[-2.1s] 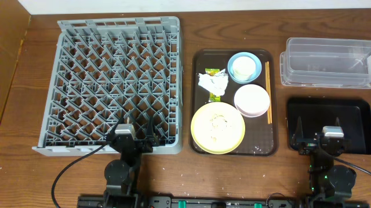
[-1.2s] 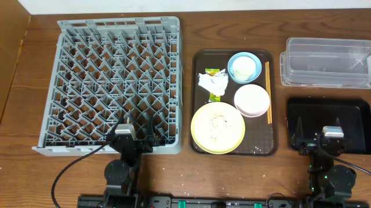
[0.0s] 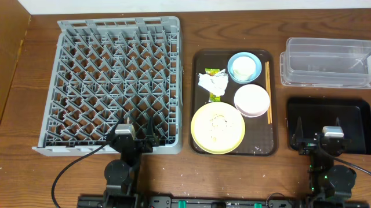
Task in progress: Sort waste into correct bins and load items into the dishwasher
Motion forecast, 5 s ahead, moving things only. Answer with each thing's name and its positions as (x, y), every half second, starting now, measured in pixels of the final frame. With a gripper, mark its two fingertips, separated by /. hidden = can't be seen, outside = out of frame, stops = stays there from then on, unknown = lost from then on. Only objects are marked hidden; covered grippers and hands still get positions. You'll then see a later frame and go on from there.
crumpled white napkin: (213, 82) (213, 82) (213, 82) (213, 82) (213, 82) (213, 82) (213, 82) (245, 70) (276, 58) (307, 46) (319, 59)
right gripper: (299, 117)/(337, 118) (296, 118)/(333, 117) (287, 123)/(314, 111) (297, 125)/(301, 108) (253, 109)/(252, 91) (209, 94)/(203, 74) (211, 88)/(211, 77) (242, 74)/(241, 65) (273, 61)/(271, 52) (304, 47)/(301, 39) (301, 45)/(297, 35)

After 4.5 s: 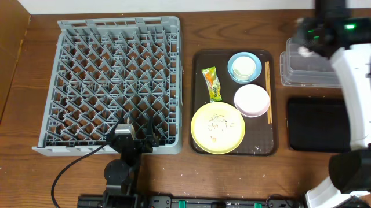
crumpled white napkin: (307, 46) (319, 59) (327, 68) stops
green and yellow snack wrapper: (212, 84) (212, 84) (212, 84) (212, 84) (212, 84) (217, 74) (274, 60) (327, 58) (328, 66) stops
right gripper: (304, 47)/(301, 39) (301, 45)/(297, 35) (277, 51)/(273, 40) (214, 79)/(222, 69) (204, 91)/(219, 85) (212, 81)/(221, 77) (269, 63)/(275, 59) (329, 57)/(322, 42) (314, 58)/(293, 35) (255, 55)/(257, 48) (223, 69)/(253, 67)

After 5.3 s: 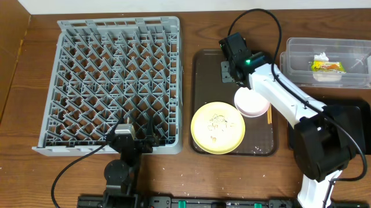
white cup: hidden hidden hidden hidden (112, 61) (116, 64) (127, 63) (139, 60) (151, 58) (152, 61) (152, 61)
right gripper: (226, 76)/(253, 73) (226, 76)/(249, 73) (189, 70)/(206, 67) (152, 65)/(163, 60) (115, 59)/(119, 54) (121, 61)/(124, 56) (134, 58)/(135, 54) (151, 54)/(150, 50) (169, 49)/(166, 38) (209, 46)/(238, 45) (225, 66)/(235, 65)

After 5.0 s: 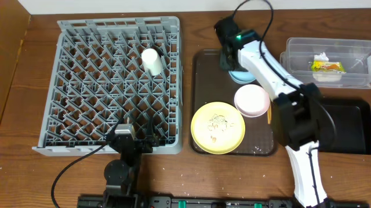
light blue bowl: (245, 68) (222, 42) (190, 37) (145, 62) (119, 77) (131, 75) stops
right gripper: (225, 66)/(235, 65) (207, 46)/(211, 39) (179, 42)/(181, 34) (137, 63)/(140, 57) (114, 76)/(118, 72) (139, 72)/(139, 66) (143, 53)/(140, 45) (151, 56)/(149, 47) (160, 59)/(157, 48) (168, 62)/(166, 50) (196, 74)/(211, 67)

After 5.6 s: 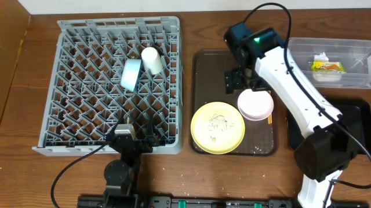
pale pink bowl: (256, 104) (256, 104) (256, 104) (256, 104) (256, 104) (256, 104) (256, 104) (254, 102) (236, 81) (163, 68) (106, 94)
left gripper: (121, 118)/(151, 118) (81, 123)/(116, 112) (39, 127)/(78, 103) (19, 154)/(56, 117) (23, 158)/(63, 124) stops
right gripper: (229, 88)/(265, 87) (230, 87)/(267, 86) (230, 87)/(268, 86) (230, 86)/(268, 85) (234, 88)/(274, 88) (234, 92)/(266, 93) (234, 96)/(258, 98) (233, 98)/(248, 101) (221, 79)/(231, 80) (156, 70)/(162, 67) (99, 96)/(104, 91)

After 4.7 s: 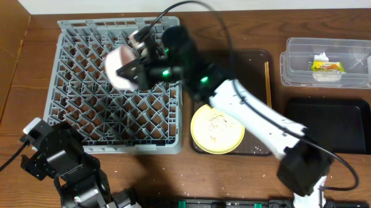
pale pink bowl: (122, 68) (107, 98) (109, 105) (110, 106) (118, 103) (130, 107) (133, 109) stops
right gripper: (117, 72)/(122, 67) (100, 99)/(105, 95) (102, 104)/(107, 100) (104, 105)/(108, 100) (116, 100)/(119, 95) (128, 98)/(129, 93) (171, 91)/(180, 87) (222, 81)/(242, 81) (253, 81)/(278, 83) (257, 89)/(276, 92) (263, 90)/(277, 91)

